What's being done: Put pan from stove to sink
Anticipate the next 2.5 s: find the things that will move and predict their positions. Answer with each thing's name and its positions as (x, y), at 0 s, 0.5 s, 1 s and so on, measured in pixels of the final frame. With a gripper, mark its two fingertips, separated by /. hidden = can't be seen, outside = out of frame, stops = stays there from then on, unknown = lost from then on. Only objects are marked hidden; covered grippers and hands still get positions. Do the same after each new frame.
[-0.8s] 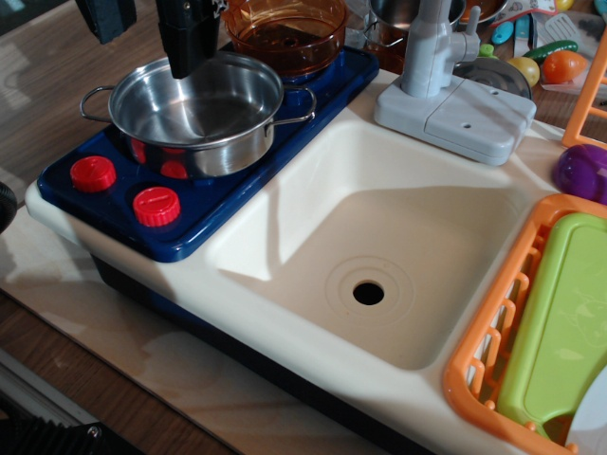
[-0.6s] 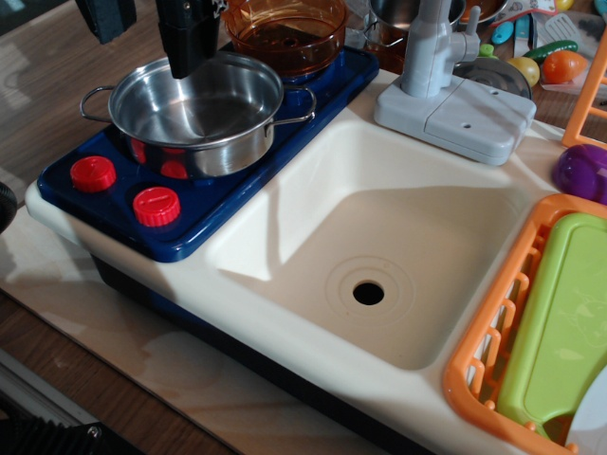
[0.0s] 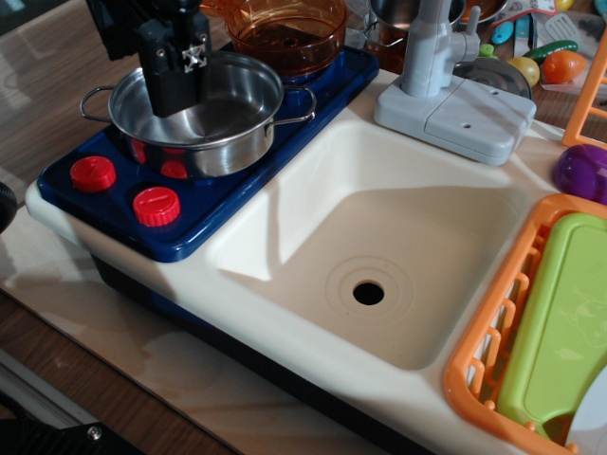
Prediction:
silver two-handled pan: (196, 114) (196, 114) (188, 109) (169, 109) (238, 94) (305, 88)
black robot gripper: (120, 58)/(168, 114) (138, 99)/(168, 153) (153, 135)/(167, 171) (178, 151)/(183, 164) (271, 130)/(277, 141) (359, 124)/(367, 135)

